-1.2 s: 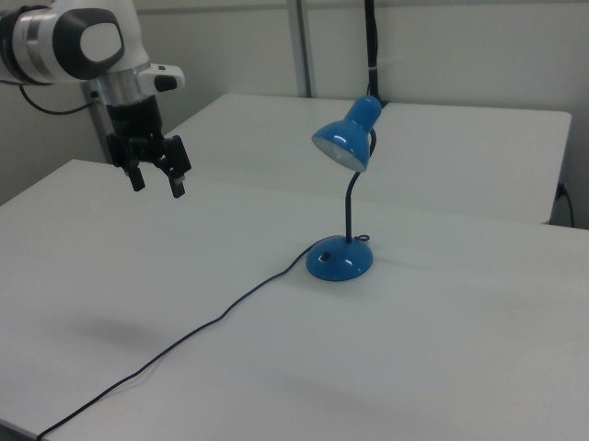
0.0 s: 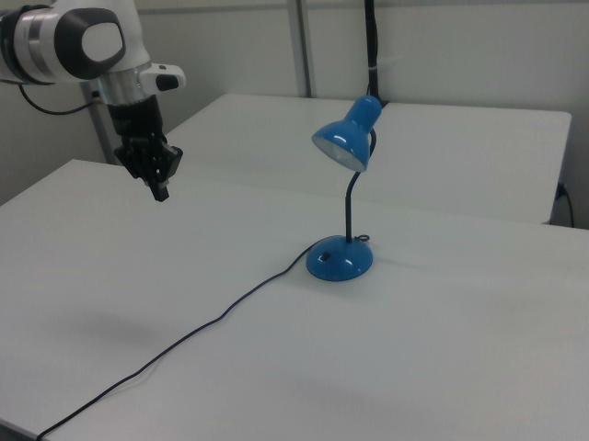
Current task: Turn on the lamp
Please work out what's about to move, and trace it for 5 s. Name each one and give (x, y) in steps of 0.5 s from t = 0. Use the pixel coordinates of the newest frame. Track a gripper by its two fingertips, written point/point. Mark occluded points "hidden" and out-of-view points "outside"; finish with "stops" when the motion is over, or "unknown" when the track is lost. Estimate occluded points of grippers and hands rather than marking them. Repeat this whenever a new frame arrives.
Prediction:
gripper: (165, 199)/(162, 198) (188, 205)/(187, 204) (261, 226)/(260, 225) (298, 249)/(298, 249) (315, 246)/(315, 246) (324, 250)/(324, 249) (329, 249)/(328, 249) (332, 248)/(331, 248) (291, 238)/(291, 238) (221, 218)/(221, 217) (176, 201)/(165, 199)

